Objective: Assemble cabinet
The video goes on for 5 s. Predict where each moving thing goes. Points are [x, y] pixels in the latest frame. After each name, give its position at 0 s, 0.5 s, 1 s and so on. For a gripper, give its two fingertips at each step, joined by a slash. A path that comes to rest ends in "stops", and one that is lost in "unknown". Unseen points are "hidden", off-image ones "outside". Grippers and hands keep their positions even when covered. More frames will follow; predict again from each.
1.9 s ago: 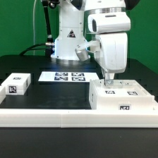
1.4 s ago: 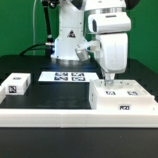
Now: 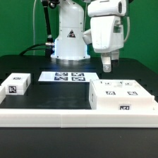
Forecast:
gripper: [109, 71]/[115, 67] [109, 72]/[117, 67] [101, 72]/[125, 69] [97, 75]/[128, 71] [101, 77]/[131, 74] [91, 83]/[120, 81] [95, 86]/[124, 84] [97, 93]/[125, 92] [97, 93]/[126, 92] [97, 96]/[126, 94] [96, 96]/[124, 94]

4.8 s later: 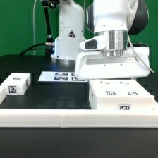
white cabinet with doors: [120, 96] [120, 96] [119, 95] [118, 95] [118, 94] [120, 89] [121, 88] [120, 85] [121, 83] stops
gripper: [98, 96]/[127, 94] [93, 96]/[122, 95] [100, 96]/[117, 95] [104, 95]/[112, 95] [107, 94]/[109, 94] [112, 81]/[112, 81] [112, 78]/[112, 78] [112, 69]/[112, 69] [114, 64]/[114, 64] [115, 62]/[115, 62] [116, 59]/[116, 59]

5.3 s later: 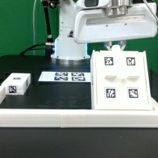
white cabinet with doors: [121, 82] [119, 81] [123, 81] [122, 82] [125, 83] stops
gripper: [116, 59]/[116, 59] [116, 54]/[116, 54] [119, 54]/[119, 54] [115, 51]/[115, 51] [115, 49]/[119, 48] [104, 50]/[129, 47] [101, 52]/[133, 49] [94, 58]/[124, 57] [83, 59]/[114, 58] [47, 65]/[77, 63] [30, 64]/[61, 63]

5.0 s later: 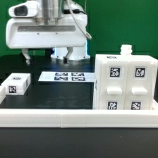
white rectangular cabinet top: [16, 83] [16, 83] [16, 83] [16, 83] [16, 84] [16, 84] [21, 71] [33, 55] [53, 42] [68, 38] [85, 34]
gripper: [30, 64]/[61, 63] [6, 68]/[36, 67] [0, 72]/[29, 71] [1, 79]/[29, 78] [2, 83]/[29, 82] [6, 83]/[25, 82] [7, 78]/[27, 77] [23, 52]/[44, 51] [47, 40]/[70, 39] [48, 40]/[71, 39] [76, 31]/[100, 31]

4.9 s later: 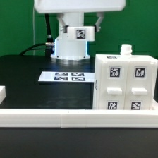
white rectangular cabinet top: [81, 34] [102, 34] [105, 37] [126, 37] [128, 39] [128, 42] [128, 46] [128, 47] [129, 47] [130, 48] [132, 48]
gripper: [69, 33]/[92, 32] [97, 31]/[123, 30] [89, 37]/[115, 35] [110, 36]/[137, 35] [112, 40]/[139, 38] [111, 46]/[138, 45] [111, 47]/[138, 45] [111, 47]/[138, 45] [113, 46]/[141, 46] [119, 46]/[140, 47] [125, 46]/[135, 48]

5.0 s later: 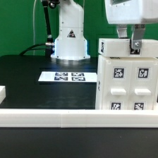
gripper: [125, 46]/[135, 48] [127, 40]/[140, 42] [130, 32]/[145, 31] [121, 35]/[156, 32] [118, 35]/outside [122, 34]/[152, 32] [127, 34]/[138, 33] [137, 39]/[127, 39] [132, 46]/[124, 43] [130, 45]/[125, 44] [125, 45]/[129, 44]

